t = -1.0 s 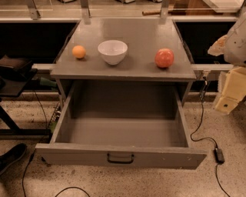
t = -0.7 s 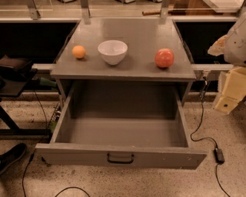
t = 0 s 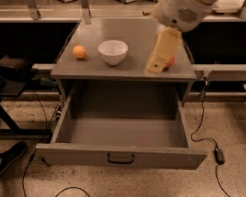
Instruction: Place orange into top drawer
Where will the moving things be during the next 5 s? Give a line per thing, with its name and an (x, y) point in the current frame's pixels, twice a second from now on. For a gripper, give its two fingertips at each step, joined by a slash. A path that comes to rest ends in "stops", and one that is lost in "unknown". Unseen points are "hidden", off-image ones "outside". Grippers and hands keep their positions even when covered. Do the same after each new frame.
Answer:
orange: (79, 52) (79, 52) hidden hidden (79, 52) (79, 52) (79, 52) (79, 52) (79, 52) (77, 53) (72, 57)
robot gripper: (151, 73)/(151, 16) (93, 74)/(105, 18) (75, 78)/(89, 22) (69, 77)/(85, 23) (58, 71)/(80, 27) (53, 66)/(80, 31) (56, 64)/(85, 35) (58, 63)/(89, 39) (60, 65)/(90, 43) (62, 65)/(84, 48) (67, 63)/(78, 53)

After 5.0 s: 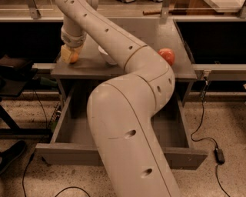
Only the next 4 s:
orange: (72, 57) (76, 51) (81, 51) (88, 63) (98, 92) (96, 114) (94, 125) (94, 127) (93, 128)
robot gripper: (67, 63)/(78, 53) (71, 57)/(81, 48) (78, 59)/(83, 47) (86, 74)/(87, 59) (95, 104)/(97, 89) (92, 122)/(96, 110) (88, 132)/(96, 122) (87, 133)/(96, 124) (86, 134)/(96, 124)

